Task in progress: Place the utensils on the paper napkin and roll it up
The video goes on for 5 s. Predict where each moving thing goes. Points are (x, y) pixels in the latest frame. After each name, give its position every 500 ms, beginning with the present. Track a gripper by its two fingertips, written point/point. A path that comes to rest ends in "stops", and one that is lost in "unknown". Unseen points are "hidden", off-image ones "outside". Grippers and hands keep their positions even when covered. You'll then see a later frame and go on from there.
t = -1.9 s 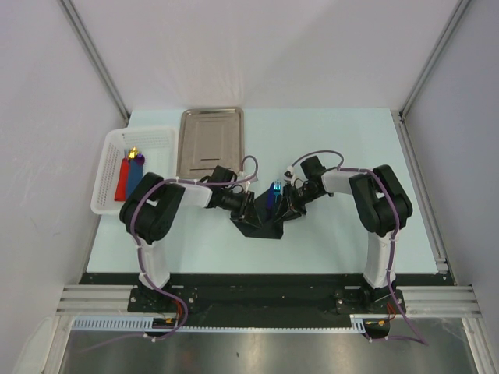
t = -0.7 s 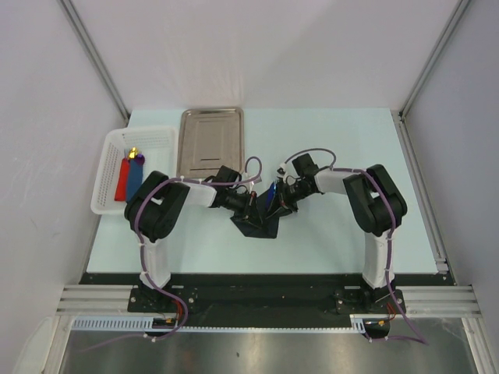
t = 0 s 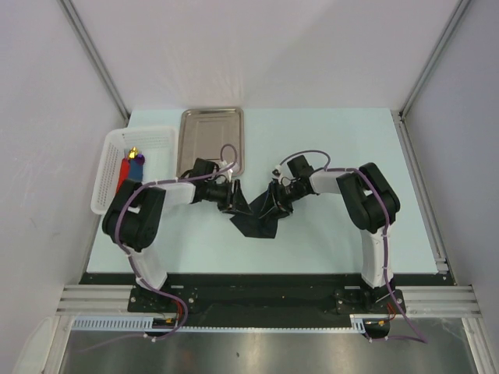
robot's right gripper: (259, 217)/(264, 220) (254, 214)/(263, 220) (256, 214)/(263, 219) (257, 215)/(263, 219) (258, 215)/(264, 219) (258, 215)/(263, 219) (258, 215)/(264, 219) (258, 215)/(264, 218) (259, 213)/(265, 217) (265, 196)/(268, 197) (261, 206)/(262, 206)

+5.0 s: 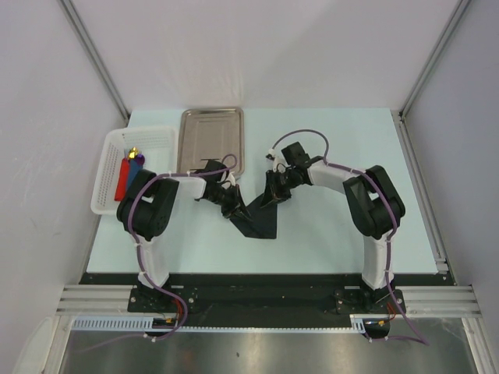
robot's left gripper: (252, 220)/(252, 220) (251, 219)/(251, 219) (250, 220)/(250, 220) (258, 207)/(259, 206) (261, 224)/(261, 224) (260, 224)/(260, 224) (260, 224)/(260, 224) (260, 224)/(260, 224) (264, 224)/(264, 224) (263, 231)/(263, 231) (238, 215)/(247, 213)
robot's right gripper: (261, 206)/(262, 206) (262, 209)/(263, 209) (261, 212)/(262, 212) (260, 212)/(261, 212) (260, 212)/(261, 212) (259, 190)/(262, 191) (260, 197)/(261, 197) (263, 209)/(264, 209) stops

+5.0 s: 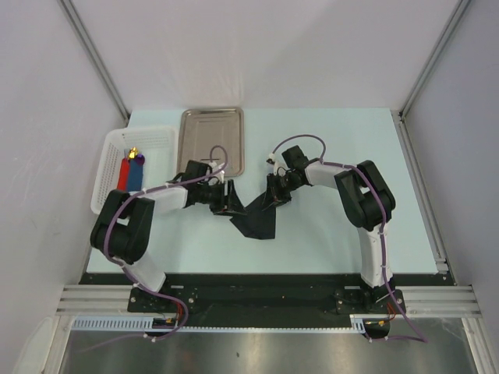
robot's left gripper: (238, 215)/(247, 213) (233, 219)/(242, 215) (237, 207)/(244, 206) (256, 223)/(257, 223) (256, 224)/(256, 224) (256, 224)/(256, 224) (234, 215)/(243, 212) (237, 221)/(246, 218) (249, 214)/(257, 211) (250, 215)/(255, 213) (245, 219)/(249, 217)
robot's right gripper: (263, 209)/(264, 209) (263, 209)/(264, 209) (263, 209)/(264, 209) (262, 209)/(263, 209) (262, 203)/(263, 203) (262, 215)/(264, 216) stops

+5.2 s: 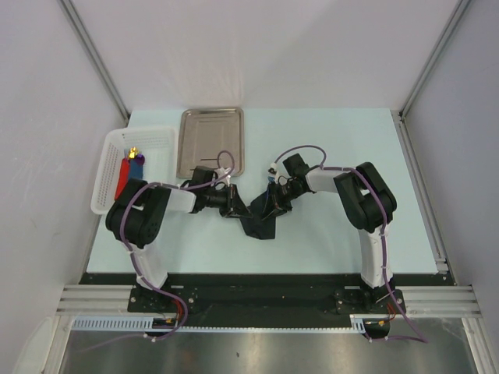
black paper napkin: (259, 218) (264, 218) (265, 217) (266, 216) (266, 216) (266, 216) (267, 216) stops
robot's left gripper: (252, 216)/(252, 216) (262, 223)/(262, 223) (263, 225)/(263, 225) (262, 225)/(262, 225) (263, 225)/(263, 225) (264, 224)/(264, 224) (272, 219)/(272, 219) (278, 221)/(278, 221) (277, 222)/(283, 221) stops
robot's right gripper: (262, 219)/(263, 219) (262, 219)/(263, 219) (262, 218)/(263, 218) (268, 200)/(270, 200) (268, 208)/(269, 208) (268, 208)/(269, 209) (267, 209)/(267, 209) (267, 209)/(267, 209) (276, 196)/(281, 199) (272, 205)/(280, 209) (279, 214)/(279, 214)

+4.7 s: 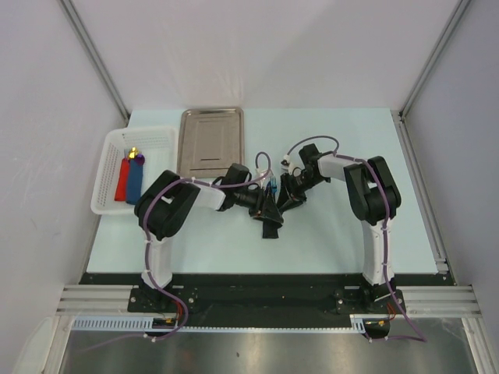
black paper napkin: (271, 216) (271, 216) (271, 216) (272, 216) (273, 217) (273, 217) (273, 217) (272, 216) (269, 207) (265, 186) (261, 178)
shiny blue fork: (271, 206) (271, 206) (271, 206) (271, 206) (271, 206) (271, 206) (271, 206) (270, 205) (268, 196) (264, 174) (258, 165)
dark blue knife: (269, 206) (269, 206) (269, 206) (269, 206) (269, 206) (269, 206) (269, 206) (269, 206) (266, 197) (262, 176) (255, 166)
robot's left gripper: (277, 222)/(283, 221) (275, 222)/(281, 220) (277, 216)/(279, 215) (274, 230)/(274, 230) (273, 235)/(274, 235) (273, 235)/(274, 235) (273, 235)/(274, 235) (270, 227)/(273, 226) (252, 187)/(262, 188) (228, 160)/(245, 167) (227, 155)/(240, 173)
robot's right gripper: (276, 210)/(279, 211) (280, 214)/(280, 214) (280, 215)/(280, 215) (280, 216)/(280, 216) (280, 213)/(283, 214) (277, 200)/(283, 202) (271, 204)/(275, 205) (273, 205)/(273, 205) (270, 195)/(270, 195) (266, 174)/(266, 174) (259, 157)/(259, 157)

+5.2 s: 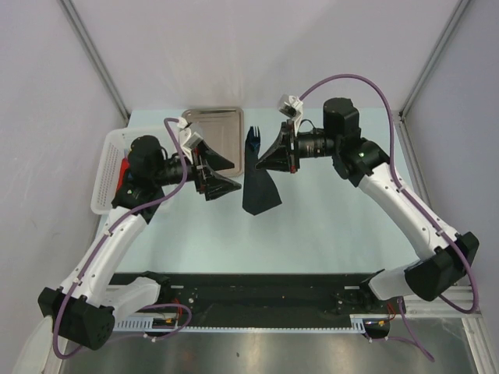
black paper napkin: (259, 181) (254, 192) (252, 196) (251, 194) (250, 191) (249, 187) (249, 183) (250, 185) (251, 185) (248, 163) (247, 153)
shiny blue fork: (253, 168) (247, 179) (245, 183) (244, 181) (243, 178) (242, 175) (243, 172) (246, 175) (251, 177) (241, 153) (235, 140)
dark blue knife: (250, 168) (245, 179) (242, 182) (242, 180) (241, 177) (240, 174) (241, 172) (244, 175) (248, 177) (238, 152) (232, 140)
robot's left gripper: (234, 166)/(240, 184) (246, 175)/(247, 188) (249, 176)/(249, 186) (253, 179)/(253, 188) (253, 184)/(253, 184) (249, 176)/(249, 176) (250, 174)/(250, 174) (255, 182)/(255, 182) (259, 186)/(259, 186) (245, 151)/(245, 151) (243, 140)/(243, 140)
robot's right gripper: (256, 164)/(256, 164) (247, 180)/(247, 180) (246, 179)/(246, 179) (247, 174)/(247, 174) (247, 180)/(249, 168) (264, 196)/(268, 177) (268, 194)/(268, 194) (264, 192)/(264, 192) (249, 197)/(249, 197) (273, 154)/(279, 146) (261, 157)/(268, 146)

